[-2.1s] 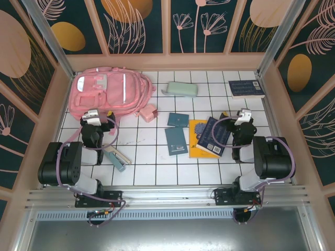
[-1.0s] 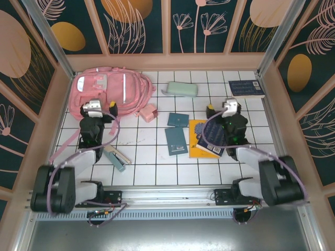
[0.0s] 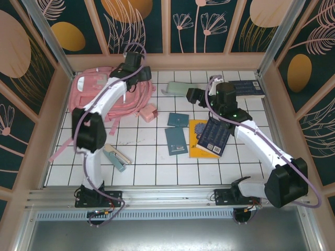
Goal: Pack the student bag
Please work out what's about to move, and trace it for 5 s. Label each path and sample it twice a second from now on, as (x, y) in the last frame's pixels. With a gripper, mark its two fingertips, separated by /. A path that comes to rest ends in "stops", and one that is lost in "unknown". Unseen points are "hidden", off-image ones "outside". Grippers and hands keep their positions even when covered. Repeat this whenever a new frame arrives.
pink backpack: (110, 94) (110, 94) (106, 95) (97, 97) (91, 99) (102, 105) (129, 117) (133, 118) (134, 118) (132, 113) (126, 111)
small pink box: (148, 113) (148, 113) (148, 113) (148, 112) hidden (161, 94) (168, 96) stops
robot's left gripper: (130, 75)/(145, 72) (140, 87)/(149, 86) (142, 88)/(143, 88) (120, 94)/(121, 94) (116, 98)/(117, 98) (135, 103)/(136, 103) (160, 123)/(166, 126) (108, 124)/(123, 116) (98, 145)/(107, 133) (98, 131)/(106, 120) (93, 113)/(102, 103)
robot's right gripper: (190, 91)/(205, 93) (186, 107)/(200, 109) (174, 115)/(187, 115) (145, 128)/(152, 128) (137, 118)/(139, 118) (167, 106)/(172, 107) (172, 98)/(181, 101) (167, 107)/(178, 110) (165, 113)/(174, 113) (164, 114)/(169, 115) (147, 127)/(155, 127)

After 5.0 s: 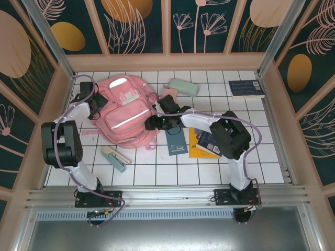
pink backpack: (126, 111) (127, 110) (127, 110) (126, 110) (126, 110) (125, 109) (124, 104) (122, 101) stops
robot's left gripper: (92, 113)/(102, 102) (89, 106)/(101, 96) (101, 126)/(112, 117) (102, 128)/(113, 119) (101, 130)/(112, 121) (100, 131)/(111, 121) (99, 128)/(109, 119) (88, 107)/(99, 98) (132, 100)/(147, 99) (129, 106)/(140, 106) (128, 109)/(139, 108)
robot's right gripper: (146, 127)/(155, 127) (160, 100)/(169, 101) (151, 92)/(158, 93) (145, 97)/(152, 97) (148, 97)/(154, 97) (148, 99)/(151, 99) (151, 106)/(155, 106) (156, 103)/(166, 104) (171, 99)/(180, 102) (172, 102)/(181, 104) (169, 102)/(178, 105)

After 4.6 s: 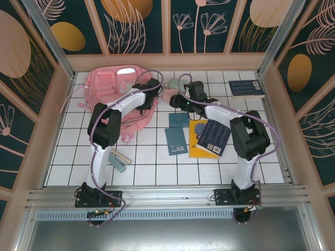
robot's left gripper: (129, 106)/(140, 106) (128, 108)/(139, 108) (132, 106)/(133, 106) (128, 101)/(128, 101) (128, 101)/(128, 101) (127, 100)/(128, 100) (126, 99)/(127, 99) (126, 99)/(127, 99) (127, 102)/(128, 102) (128, 102)/(129, 102) (133, 102)/(133, 102)
robot's right gripper: (172, 102)/(181, 105) (169, 102)/(178, 105) (164, 103)/(173, 105) (155, 102)/(162, 105) (152, 100)/(157, 102) (152, 109)/(158, 112) (155, 112)/(160, 107) (148, 109)/(153, 104) (149, 114)/(155, 108) (150, 115)/(150, 115) (149, 121)/(149, 121)

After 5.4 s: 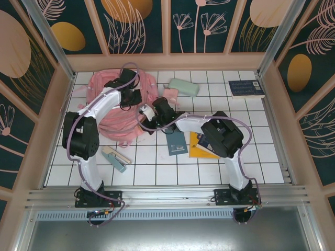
pink backpack: (121, 104) (123, 100) (130, 96) stops
robot's left gripper: (135, 102)/(136, 102) (139, 101)/(139, 100) (143, 98)/(147, 96) (119, 100)/(127, 96) (121, 122)/(129, 119) (124, 128)/(131, 126) (127, 127)/(131, 126) (128, 124)/(129, 124) (129, 121)/(129, 121) (131, 123)/(132, 123) (129, 125)/(130, 125)
robot's right gripper: (140, 126)/(140, 126) (131, 130)/(131, 130) (126, 127)/(126, 127) (128, 126)/(131, 126) (141, 117)/(145, 117) (147, 115)/(152, 115) (148, 118)/(153, 117) (150, 111)/(155, 112) (152, 111)/(160, 117) (154, 110)/(154, 110) (164, 103)/(164, 103)

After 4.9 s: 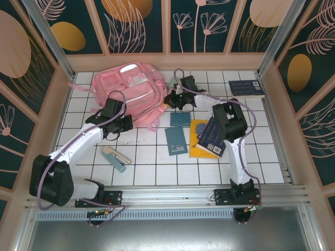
robot's left gripper: (129, 124)/(130, 124) (123, 127)/(123, 127) (125, 126)/(125, 126) (126, 125)/(127, 125) (125, 125)/(125, 124) (120, 125)/(121, 125) (120, 123)/(122, 123) (124, 121)/(132, 118) (122, 119)/(129, 114) (126, 115)/(130, 110) (126, 116)/(130, 111)
robot's right gripper: (163, 103)/(164, 103) (164, 97)/(169, 100) (151, 102)/(158, 107) (138, 116)/(144, 124) (144, 119)/(144, 119) (150, 117)/(150, 117) (151, 117)/(151, 117) (153, 112)/(153, 112) (154, 100)/(154, 101) (153, 100)/(153, 100) (151, 99)/(151, 100)

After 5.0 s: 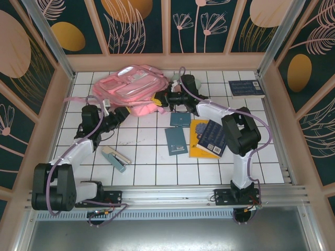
pink backpack: (131, 90) (131, 90) (130, 91) (129, 91) (129, 91) (129, 92) (129, 91) (129, 92) (130, 93) (130, 95) (126, 99)
robot's left gripper: (126, 116)/(130, 111) (126, 113)/(130, 108) (126, 112)/(129, 108) (125, 114)/(129, 110) (124, 112)/(128, 109) (124, 110)/(127, 107) (127, 109)/(127, 109) (120, 112)/(120, 111) (111, 115)/(111, 114) (96, 118)/(100, 112) (105, 112)/(116, 107)
robot's right gripper: (151, 99)/(151, 100) (150, 99)/(150, 100) (149, 99)/(150, 99) (149, 99)/(149, 100) (148, 101)/(148, 101) (148, 100)/(148, 101) (148, 100)/(148, 100) (152, 99)/(152, 100) (154, 102)/(155, 102) (151, 107)/(152, 107) (149, 116)/(155, 120)

